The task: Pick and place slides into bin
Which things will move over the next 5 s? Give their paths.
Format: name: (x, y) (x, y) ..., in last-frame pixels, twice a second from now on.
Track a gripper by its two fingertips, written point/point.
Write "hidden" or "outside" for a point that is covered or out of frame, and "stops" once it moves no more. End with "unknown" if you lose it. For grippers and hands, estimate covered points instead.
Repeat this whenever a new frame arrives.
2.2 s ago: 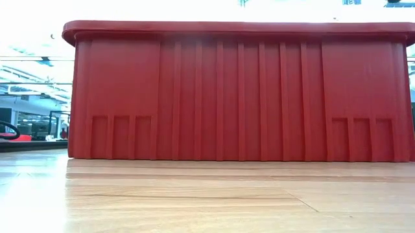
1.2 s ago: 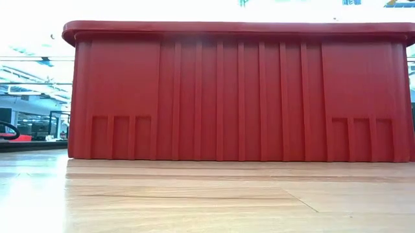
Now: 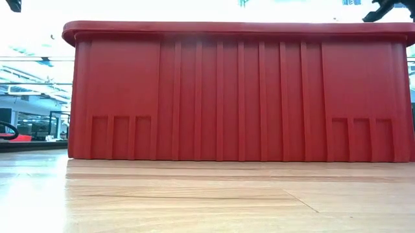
left gripper: outside outside outside outside (87, 1)/(74, 46) (93, 9)/(76, 65) (96, 13)/(77, 70) (97, 16)/(77, 73) (98, 19)/(77, 75) stops
right gripper: outside outside outside outside outside (328, 10)/(353, 0) (328, 11)/(349, 1) (328, 13)/(344, 2) (327, 15)/(338, 3) stops

